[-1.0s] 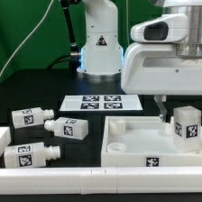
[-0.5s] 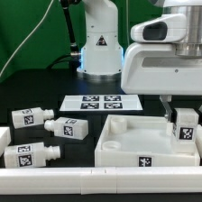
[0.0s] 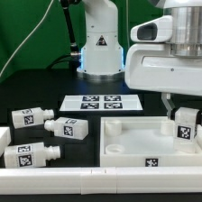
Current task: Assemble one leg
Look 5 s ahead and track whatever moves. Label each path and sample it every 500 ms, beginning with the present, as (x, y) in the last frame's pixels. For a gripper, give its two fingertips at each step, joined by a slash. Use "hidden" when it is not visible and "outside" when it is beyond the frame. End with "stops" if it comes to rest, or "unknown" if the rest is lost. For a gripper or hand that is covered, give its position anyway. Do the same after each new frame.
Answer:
white table leg with tags: (186, 132) (189, 131) (191, 131) stops
white square tabletop: (149, 142) (150, 143) (152, 143) (152, 143) (152, 143) (152, 143) (152, 142) (153, 142) (154, 142) stops
gripper: (179, 120)/(197, 123) (189, 118)/(200, 123) (186, 117)/outside (179, 116)/outside (175, 119)/outside (174, 122)/outside (185, 122)/outside (184, 120)/outside (186, 118)/(199, 123) (178, 117)/outside (174, 118)/outside

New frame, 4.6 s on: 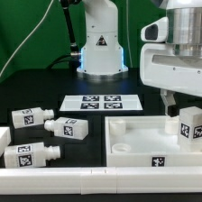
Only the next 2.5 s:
gripper: (175, 117)/outside (173, 118)/outside (169, 121)/outside (169, 122)/outside (180, 122)/(198, 122) (180, 122)/(198, 123)

